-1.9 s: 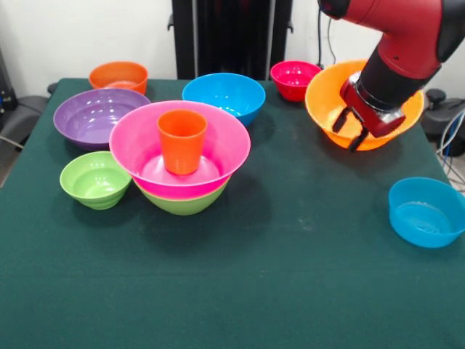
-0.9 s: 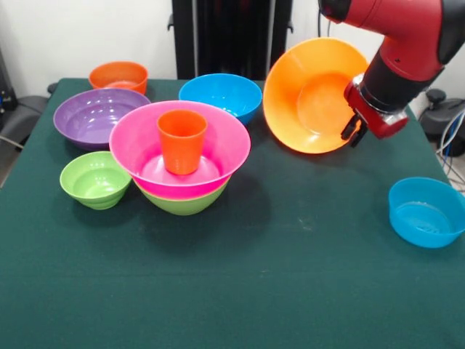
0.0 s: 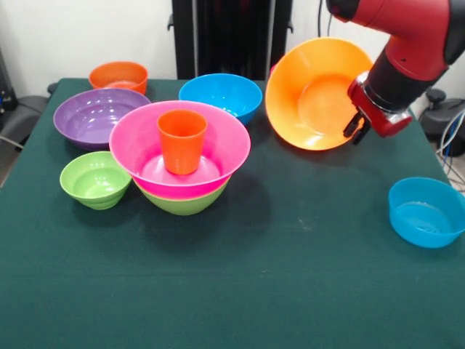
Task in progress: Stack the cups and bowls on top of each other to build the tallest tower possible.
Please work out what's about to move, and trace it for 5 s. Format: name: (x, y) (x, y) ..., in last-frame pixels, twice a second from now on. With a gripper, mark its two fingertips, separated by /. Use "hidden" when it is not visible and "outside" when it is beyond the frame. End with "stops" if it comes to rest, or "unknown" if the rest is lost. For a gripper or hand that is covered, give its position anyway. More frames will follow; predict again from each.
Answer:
large yellow-orange bowl: (321, 94) (335, 97) (343, 100) (343, 101) (338, 106) (333, 114) (335, 116) (342, 107) (353, 83) (352, 58) (342, 33)
robot gripper: (346, 135)/(355, 143) (355, 123)/(361, 132) (360, 121)/(365, 129) (359, 127)/(363, 135) (354, 133)/(358, 142) (352, 136)/(356, 146) (357, 127)/(360, 137) (368, 107)/(371, 117) (383, 72)/(387, 84) (384, 41)/(388, 54) (375, 12)/(379, 26)

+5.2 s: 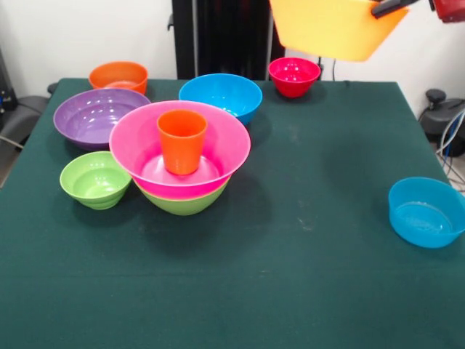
large yellow-orange bowl: (336, 22) (335, 5) (327, 7) (321, 22) (312, 40) (302, 46) (295, 46) (296, 50) (299, 56) (296, 57) (292, 60)
robot gripper: (368, 0)/(373, 12) outside outside (374, 10)/(379, 25) (368, 30)/(373, 46) (360, 38)/(365, 53) (356, 38)/(362, 54) (360, 44)/(365, 59) (362, 51)/(368, 66) (359, 53)/(365, 69) (355, 58)/(360, 73)

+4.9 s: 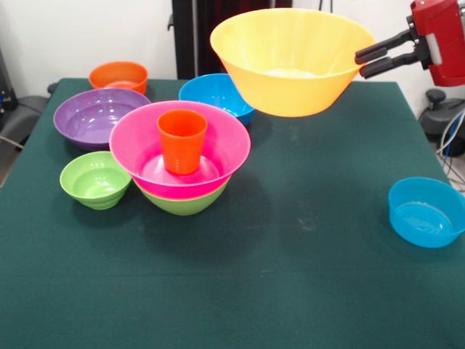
large yellow-orange bowl: (293, 60) (289, 61) (282, 60) (276, 59) (268, 63) (258, 68) (250, 73) (249, 75) (249, 77) (239, 78) (229, 76)
robot gripper: (355, 57)/(361, 73) (352, 60)/(357, 75) (345, 61)/(351, 76) (341, 61)/(347, 76) (334, 65)/(340, 80) (324, 70)/(330, 85) (317, 74)/(324, 89) (319, 75)/(326, 90) (323, 77)/(330, 92) (315, 78)/(323, 93) (307, 73)/(315, 89)

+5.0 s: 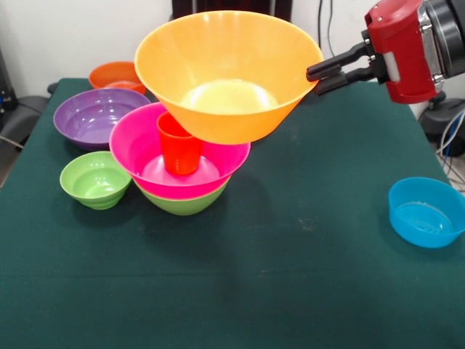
large yellow-orange bowl: (229, 76) (225, 73) (206, 75) (180, 84) (166, 90) (149, 78) (133, 56) (139, 48) (146, 50) (145, 50) (138, 51)
robot gripper: (307, 73)/(315, 89) (304, 71)/(313, 86) (292, 73)/(300, 89) (270, 78)/(279, 94) (259, 82)/(268, 99) (239, 74)/(248, 90) (219, 52)/(228, 68) (225, 47)/(233, 63) (232, 49)/(240, 65) (231, 49)/(239, 65) (221, 50)/(229, 66)

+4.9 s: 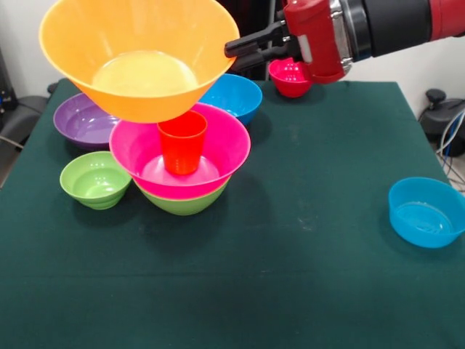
large yellow-orange bowl: (140, 50) (133, 53) (130, 55) (140, 53) (144, 56) (134, 59) (129, 59) (137, 53) (143, 51) (142, 60) (144, 67)
robot gripper: (225, 49)/(232, 65) (214, 52)/(221, 67) (209, 54)/(217, 67) (218, 51)/(226, 65) (221, 52)/(228, 66) (208, 56)/(216, 68) (200, 55)/(208, 67) (206, 46)/(213, 59) (210, 42)/(217, 55) (209, 49)/(215, 62) (209, 55)/(215, 68)

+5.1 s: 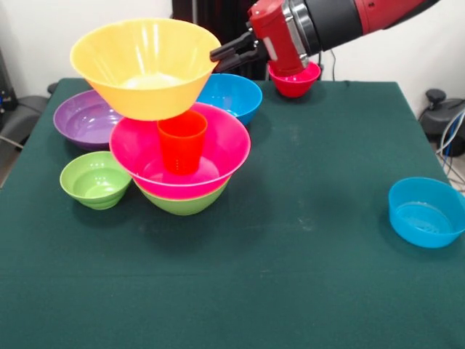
large yellow-orange bowl: (146, 68) (157, 73) (163, 77) (163, 78) (162, 78) (160, 73) (158, 67) (161, 67) (160, 72) (166, 67) (168, 62)
robot gripper: (210, 56)/(216, 68) (220, 63)/(225, 74) (225, 67)/(230, 79) (225, 68)/(230, 80) (223, 69)/(228, 81) (219, 71)/(224, 82) (214, 74)/(219, 85) (214, 73)/(219, 85) (217, 71)/(222, 81) (225, 58)/(231, 71) (229, 49)/(235, 63)

